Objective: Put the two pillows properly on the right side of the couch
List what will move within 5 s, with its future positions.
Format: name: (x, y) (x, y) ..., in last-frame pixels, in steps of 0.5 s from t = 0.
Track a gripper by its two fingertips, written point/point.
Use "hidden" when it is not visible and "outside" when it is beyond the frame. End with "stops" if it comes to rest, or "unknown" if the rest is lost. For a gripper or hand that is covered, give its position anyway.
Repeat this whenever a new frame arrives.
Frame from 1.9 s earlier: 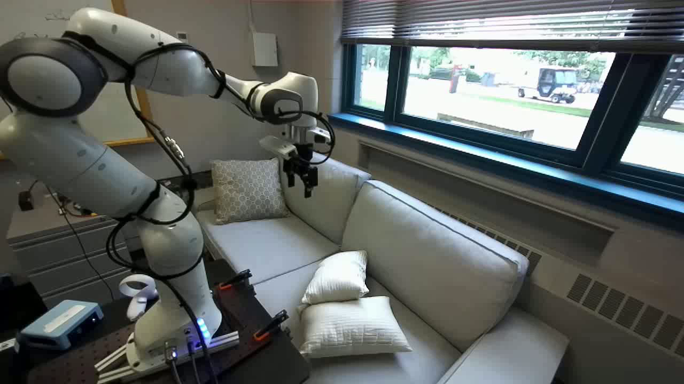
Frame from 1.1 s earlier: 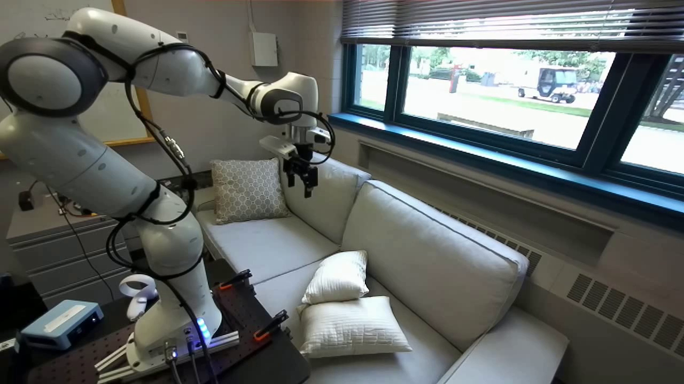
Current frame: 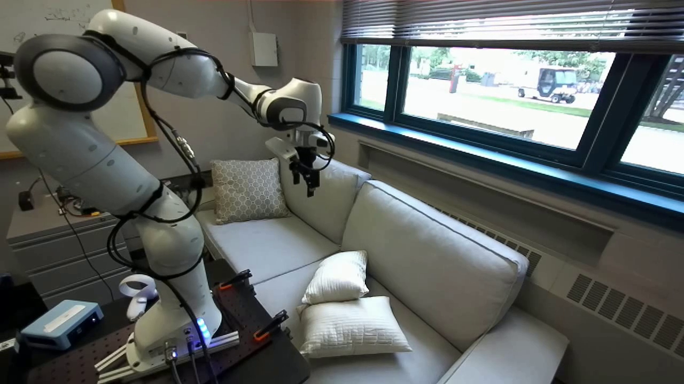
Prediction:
gripper: (311, 196)/(298, 184) (338, 199)/(332, 185) (365, 230)/(365, 215) (369, 242)/(373, 228) (367, 243)/(371, 229) (357, 269)/(357, 256) (363, 294)/(363, 281) (361, 292)/(362, 279) (360, 306)/(360, 292) (371, 323)/(376, 308) (382, 336)/(391, 321)

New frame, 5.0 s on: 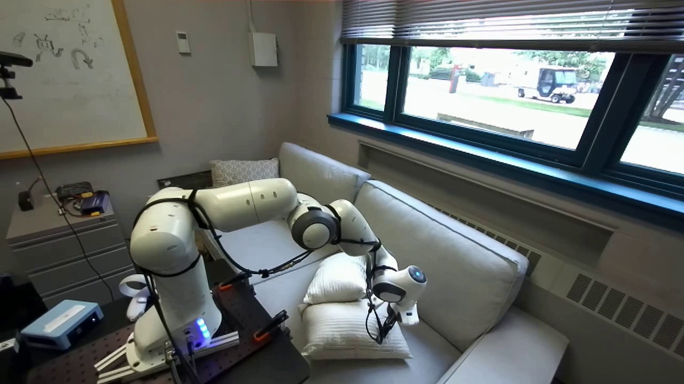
gripper: (382, 336)/(391, 321) (381, 334)/(390, 319) (375, 322)/(384, 308) (374, 320)/(380, 311) (375, 315)/(375, 314) (372, 316)/(374, 312) (368, 325)/(374, 316) (364, 334)/(374, 321) (361, 330)/(373, 319) (359, 339)/(375, 332) (371, 326)/(380, 323)

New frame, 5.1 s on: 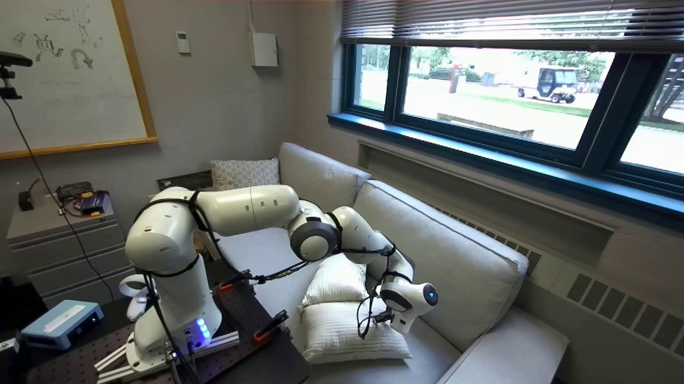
gripper: (374, 323)/(381, 320) (376, 309)/(378, 309) (364, 268)/(371, 261) (350, 277)/(354, 270) (358, 291)/(366, 282) (379, 309)/(393, 300) (369, 317)/(385, 314) (355, 309)/(370, 309) (356, 314)/(372, 316) (357, 310)/(372, 311) (355, 309)/(364, 309)

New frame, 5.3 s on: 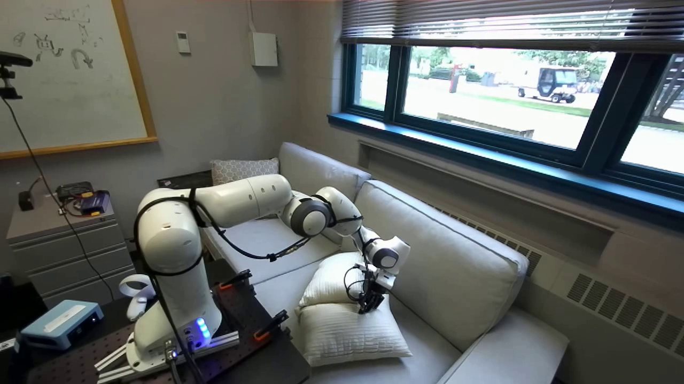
large white ribbed pillow: (352, 332) (358, 337) (362, 356) (362, 360) (361, 349) (359, 337) stops
gripper: (360, 314)/(364, 314) (376, 325)/(377, 325) (392, 367)/(394, 367) outside (378, 357)/(391, 364) (376, 325)/(395, 334) (380, 295)/(398, 298) (381, 270)/(398, 267) (364, 276)/(377, 274) (366, 293)/(377, 293) (382, 300)/(390, 299)

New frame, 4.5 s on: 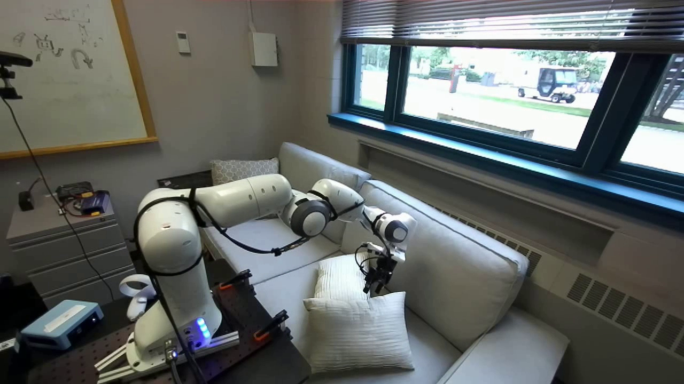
gripper: (365, 292)/(376, 292) (380, 300)/(389, 299) (400, 293)/(404, 286) (398, 290)/(400, 278) (399, 301)/(403, 288) (401, 297)/(405, 286) (398, 293)/(403, 283) (389, 301)/(394, 293) (381, 308)/(385, 300) (377, 311)/(382, 305) (379, 311)/(381, 308)

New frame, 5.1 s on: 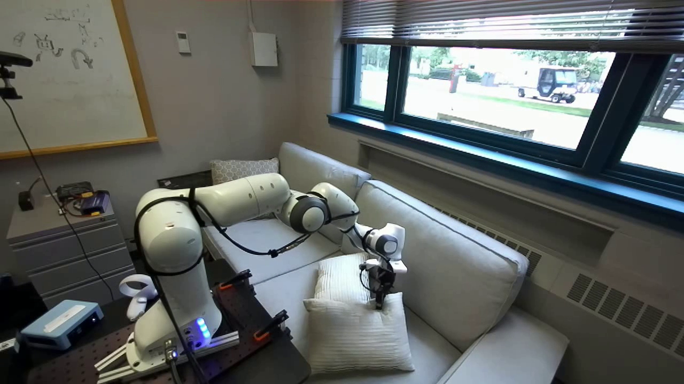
large white ribbed pillow: (358, 335) (374, 328) (390, 320) (408, 315) (425, 327) (424, 342) (439, 333) (453, 325) (461, 327) (471, 329) (482, 323)
gripper: (379, 311)/(381, 308) (383, 305)/(384, 304) (401, 296)/(402, 295) (426, 295)/(428, 294) (441, 315)/(444, 315) (433, 343)/(435, 344) (442, 338)/(444, 339) (464, 334)/(466, 336) (470, 343)/(471, 345) (480, 353)/(481, 356) (496, 316)/(497, 319)

